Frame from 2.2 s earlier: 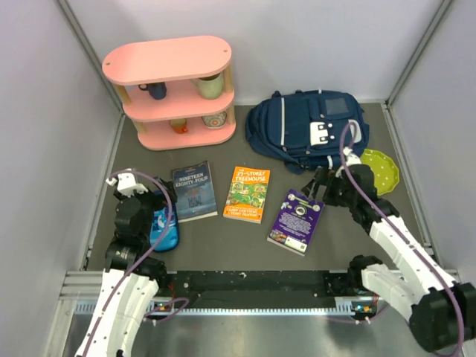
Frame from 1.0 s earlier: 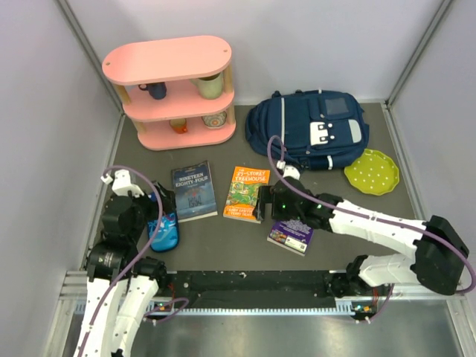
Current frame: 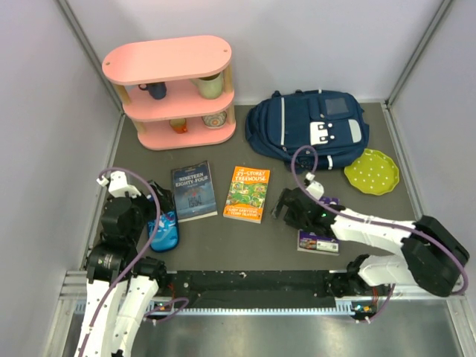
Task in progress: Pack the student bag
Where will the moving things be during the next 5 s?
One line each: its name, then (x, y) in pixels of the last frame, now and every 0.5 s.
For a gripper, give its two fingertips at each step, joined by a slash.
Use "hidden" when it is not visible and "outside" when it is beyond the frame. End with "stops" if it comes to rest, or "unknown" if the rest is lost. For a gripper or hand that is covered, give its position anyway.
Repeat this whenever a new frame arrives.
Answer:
navy blue backpack: (307, 130) (307, 130) (307, 130) (307, 130) (307, 130) (307, 130) (307, 130) (307, 130) (307, 130) (308, 130) (309, 141)
orange Treehouse book: (247, 194) (247, 194) (247, 194) (249, 195) (267, 200) (310, 209) (332, 213) stops
purple book: (318, 225) (338, 227) (347, 228) (347, 228) (347, 228) (355, 231) (368, 234) stops
robot's left gripper: (146, 199)/(170, 190) (146, 199)/(170, 190) (145, 199)/(170, 190) (142, 199)/(167, 189) (142, 199)/(167, 189) (142, 199)/(167, 189) (143, 199)/(168, 190) (143, 199)/(168, 190) (143, 199)/(168, 190) (160, 197)/(183, 192) (206, 196)/(223, 199)
robot's right gripper: (272, 213)/(294, 222) (300, 213)/(322, 224) (235, 178)/(257, 185) (204, 177)/(225, 185) (215, 179)/(236, 188) (266, 191)/(287, 201) (291, 188)/(313, 199) (318, 165)/(330, 186) (318, 153)/(324, 169) (323, 152)/(323, 152) (331, 149)/(331, 149)

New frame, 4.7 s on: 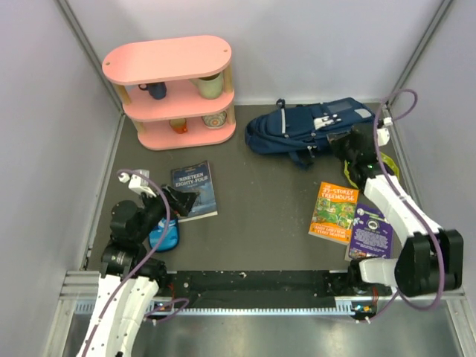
navy blue backpack: (308, 130) (309, 150) (301, 154) (297, 156) (294, 158) (294, 158) (293, 160) (278, 172) (266, 182) (267, 185) (269, 186)
blue patterned pencil case: (161, 220) (161, 220) (161, 220) (161, 220) (161, 220) (161, 220) (161, 220) (161, 220) (152, 221) stops
robot's left gripper: (181, 193)/(198, 192) (235, 200)/(255, 209) (275, 189)/(295, 198) (294, 187)/(312, 193) (293, 182)/(308, 184) (298, 180)/(298, 180) (281, 190)/(281, 190) (263, 225)/(263, 225) (281, 240)/(281, 240) (281, 241)/(281, 241) (287, 240)/(287, 240)
robot's right gripper: (330, 136)/(330, 136) (327, 165)/(327, 165) (320, 165)/(320, 165) (318, 166)/(318, 166) (316, 165)/(316, 165) (316, 164)/(316, 164) (316, 167)/(316, 167) (315, 170)/(315, 170) (303, 157)/(314, 164) (316, 167)/(332, 178) (298, 211)/(307, 222)

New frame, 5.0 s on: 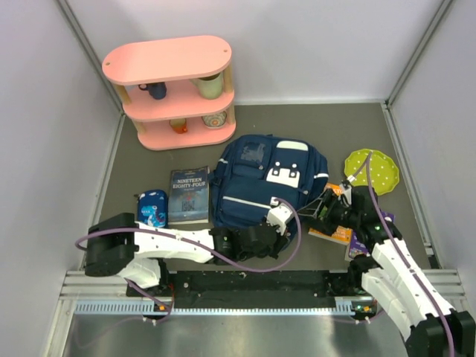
robot's left gripper: (288, 240)/(288, 240) (289, 241)/(289, 241) (271, 241)/(271, 241) (274, 254)/(274, 254) (293, 243)/(293, 243) (294, 241)/(294, 241) (279, 239)/(279, 239) (263, 226)/(263, 226) (256, 232)/(256, 232) (274, 234)/(274, 234) (275, 235)/(275, 235)
robot's right gripper: (297, 213)/(305, 223) (299, 216)/(299, 216) (308, 197)/(308, 197) (311, 174)/(331, 186) (307, 214)/(320, 229) (307, 221)/(308, 222) (311, 213)/(311, 213) (310, 207)/(310, 207) (303, 193)/(315, 209) (291, 207)/(300, 227) (278, 211)/(286, 229)

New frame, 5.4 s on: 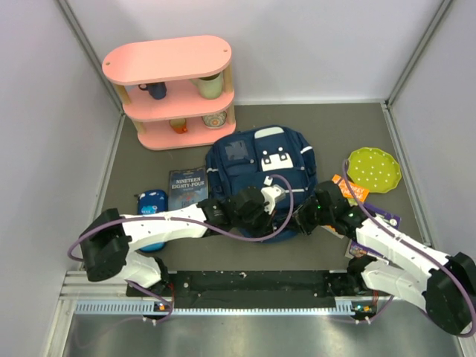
robot's left gripper: (274, 235)/(274, 235) (259, 229)/(259, 229) (227, 215)/(227, 215) (213, 199)/(227, 201) (205, 182)/(230, 185) (205, 184)/(230, 187) (216, 187)/(240, 191) (231, 186)/(253, 191) (293, 171)/(313, 180) (316, 178)/(335, 187) (315, 188)/(334, 195)
robot's right gripper: (279, 220)/(280, 223) (282, 218)/(282, 218) (290, 215)/(290, 215) (291, 216)/(291, 216) (270, 219)/(273, 223) (266, 201)/(285, 211) (295, 204)/(310, 215) (306, 190)/(326, 203) (342, 196)/(360, 216) (340, 211)/(356, 233) (338, 207)/(349, 225)

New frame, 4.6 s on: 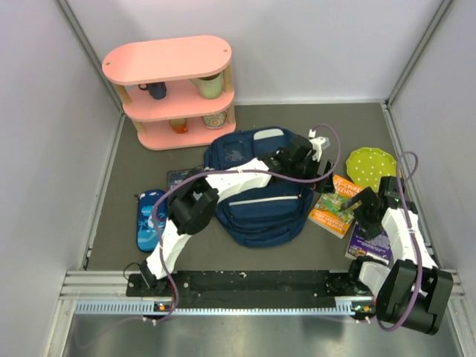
orange Treehouse book: (339, 207) (338, 206) (337, 204) (336, 204) (334, 204) (333, 204) (333, 203) (332, 202) (332, 189) (319, 174) (309, 174)
robot's left gripper: (315, 183)/(334, 191) (315, 189)/(334, 195) (318, 192)/(336, 197) (320, 194)/(336, 196) (316, 192)/(335, 198) (316, 194)/(335, 199) (316, 193)/(333, 198) (314, 185)/(334, 190) (296, 163)/(316, 168) (300, 168)/(314, 169) (310, 162)/(312, 163)
robot's right gripper: (341, 212)/(355, 232) (340, 204)/(351, 222) (340, 204)/(349, 219) (343, 210)/(348, 218) (340, 208)/(346, 219) (344, 211)/(345, 212) (343, 213)/(343, 213) (345, 207)/(345, 207) (349, 193)/(349, 193) (335, 181)/(336, 181) (327, 182)/(327, 182)

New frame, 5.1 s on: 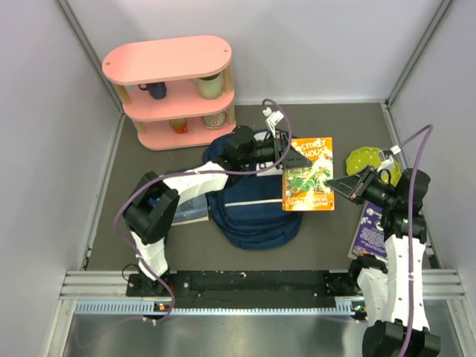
orange Treehouse book: (308, 174) (264, 168) (245, 166) (249, 166) (255, 167) (257, 168) (276, 170) (316, 177) (333, 188) (332, 191) (329, 194)
robot's left gripper: (310, 162)/(311, 162) (262, 156)/(266, 156) (236, 161)/(240, 160) (243, 154)/(246, 154) (252, 156)/(254, 155) (253, 154)/(254, 154) (247, 165)/(260, 163) (248, 193)/(267, 207) (251, 217)/(264, 232) (259, 228)/(269, 243) (264, 234)/(264, 234)
robot's right gripper: (327, 182)/(327, 182) (326, 174)/(337, 184) (298, 191)/(307, 197) (268, 192)/(275, 203) (268, 177)/(270, 186) (272, 178)/(271, 180) (280, 183)/(281, 184) (330, 190)/(332, 192) (337, 199)/(339, 201) (336, 200)/(338, 203) (333, 204)/(336, 206)

